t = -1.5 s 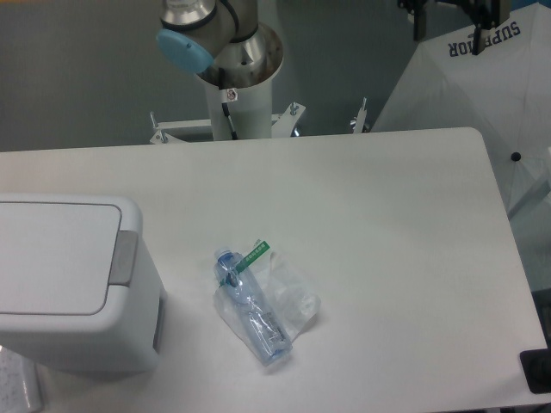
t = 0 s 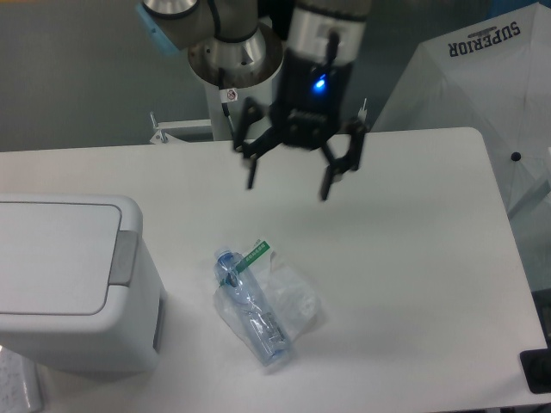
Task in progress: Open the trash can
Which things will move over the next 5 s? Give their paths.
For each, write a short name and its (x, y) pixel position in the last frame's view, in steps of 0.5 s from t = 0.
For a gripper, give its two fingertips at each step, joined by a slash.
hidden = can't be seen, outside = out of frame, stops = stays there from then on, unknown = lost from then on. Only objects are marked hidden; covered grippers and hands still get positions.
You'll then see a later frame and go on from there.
gripper: (321, 196)/(253, 186) (246, 253)/(176, 241) (204, 274)/(137, 262) (199, 275)/(132, 262) (199, 275)/(133, 263) (200, 275)/(134, 263) (200, 275)/(135, 263) (200, 276)/(135, 264) (200, 276)/(135, 264) (200, 278)/(136, 267) (201, 271)/(133, 258)

